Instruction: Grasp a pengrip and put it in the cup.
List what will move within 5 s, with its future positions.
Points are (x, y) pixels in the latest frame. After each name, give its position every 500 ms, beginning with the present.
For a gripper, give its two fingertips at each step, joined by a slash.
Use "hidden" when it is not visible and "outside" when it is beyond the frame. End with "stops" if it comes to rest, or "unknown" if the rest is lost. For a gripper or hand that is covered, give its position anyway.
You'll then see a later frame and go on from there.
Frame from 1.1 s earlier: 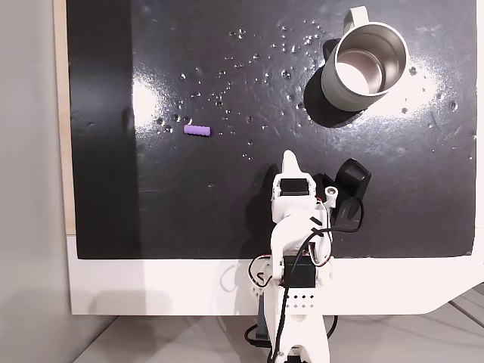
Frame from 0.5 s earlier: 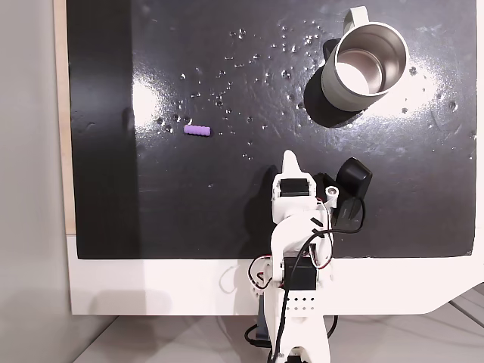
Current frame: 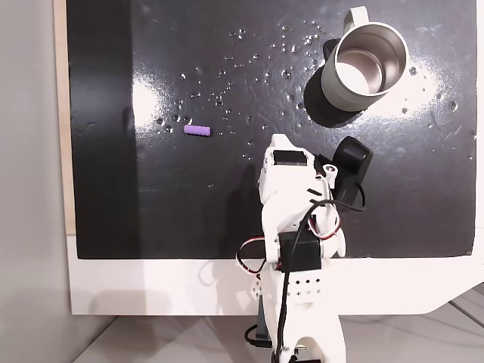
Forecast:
purple pen grip: (197, 131) (197, 131) hidden hidden hidden hidden hidden hidden hidden (358, 66) hidden
gripper: (276, 142)/(276, 142) (242, 120)/(242, 120) (214, 123)/(223, 99) (196, 130)/(203, 104) (199, 136)/(207, 112) (197, 135)/(201, 122) (200, 136)/(200, 135) (201, 122)/(201, 122) (278, 98)/(278, 98) (369, 72)/(369, 72) (368, 65)/(386, 30)

